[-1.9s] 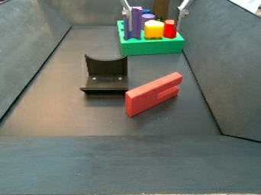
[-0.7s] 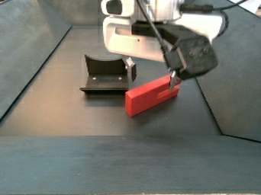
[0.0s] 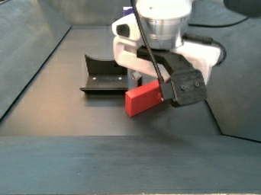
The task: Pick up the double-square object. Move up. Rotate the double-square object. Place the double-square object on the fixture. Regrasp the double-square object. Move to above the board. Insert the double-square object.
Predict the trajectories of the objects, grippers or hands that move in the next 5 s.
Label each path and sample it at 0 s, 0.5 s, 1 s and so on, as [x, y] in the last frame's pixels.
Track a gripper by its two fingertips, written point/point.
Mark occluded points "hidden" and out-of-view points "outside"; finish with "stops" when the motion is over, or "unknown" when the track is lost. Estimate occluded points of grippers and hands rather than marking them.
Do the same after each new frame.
red slotted double-square block: [153, 94] [154, 95] [156, 98] [157, 96] [162, 78] [168, 57] [169, 54] [169, 54] [171, 53] stops
gripper: [140, 91]/[170, 102] [148, 95]/[161, 100] [149, 97]/[162, 102] [150, 96]/[164, 101] [151, 82]/[166, 87] [159, 57]/[174, 62] [162, 54]/[175, 60] [164, 54]/[173, 61] [166, 53]/[170, 62] [169, 53]/[167, 61] [171, 54]/[165, 61]

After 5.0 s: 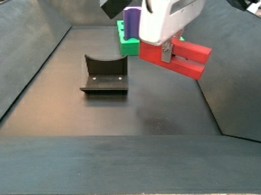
red slotted double-square block: [172, 53] [172, 54] [172, 54] [172, 56] [169, 71] [167, 82] [165, 87] stops
gripper: [171, 54]/[165, 61] [174, 55]/[162, 60] [175, 56]/[161, 58] [176, 57]/[160, 58] [174, 72]/[159, 72] [171, 84]/[157, 84] [169, 88]/[156, 89] [175, 88]/[150, 89] [179, 78]/[148, 79] [184, 61]/[150, 62] [184, 56]/[153, 62]

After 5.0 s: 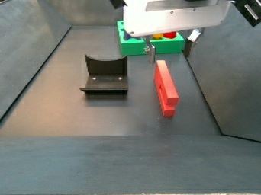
gripper: [184, 56]/[153, 62] [179, 54]/[156, 65] [174, 52]/[162, 68] [168, 51]/[169, 69] [163, 51]/[175, 69] [158, 52]/[181, 68] [154, 54]/[185, 65] [151, 57]/[186, 62] [151, 59]/[186, 60] [151, 70]/[184, 70] [150, 82]/[181, 82]

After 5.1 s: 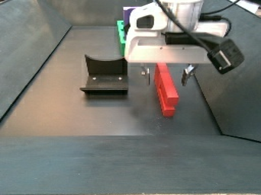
red slotted double-square block: [166, 88] [166, 88] [166, 85] [167, 79] [169, 72] [171, 58] [175, 41] [174, 21] [150, 23] [131, 25] [116, 24]
gripper: [149, 84]/[180, 84] [148, 92]/[178, 92] [148, 93]/[177, 93] [155, 92]/[169, 92] [158, 80]/[172, 80] [158, 67]/[173, 67] [161, 50]/[177, 51] [160, 31]/[177, 32] [138, 33]/[153, 34] [123, 34]/[137, 35] [108, 32]/[122, 34]

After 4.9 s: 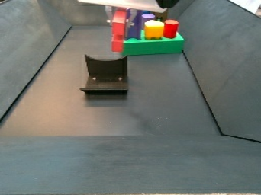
red slotted double-square block: [119, 26] [102, 15] [103, 17] [104, 19] [106, 40] [105, 50] [104, 57] stops
gripper: [111, 34]/[125, 35] [96, 20]/[112, 22] [97, 18]/[112, 19] [97, 17]/[112, 18] [99, 40]/[113, 40] [98, 60]/[112, 59] [98, 60]/[111, 59] [87, 50]/[118, 50] [83, 26]/[117, 25] outside outside

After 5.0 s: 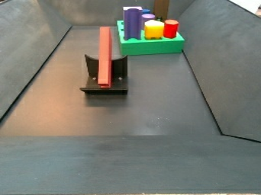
red slotted double-square block: [105, 57] [105, 57] [105, 57] [105, 57] [105, 57] [105, 57] [105, 57] [105, 57] [106, 51] [110, 34] [114, 15]
gripper: outside outside outside outside outside outside [89, 21]/[121, 18] [91, 43]/[121, 41] [100, 46]/[113, 44] [101, 26]/[116, 24] outside

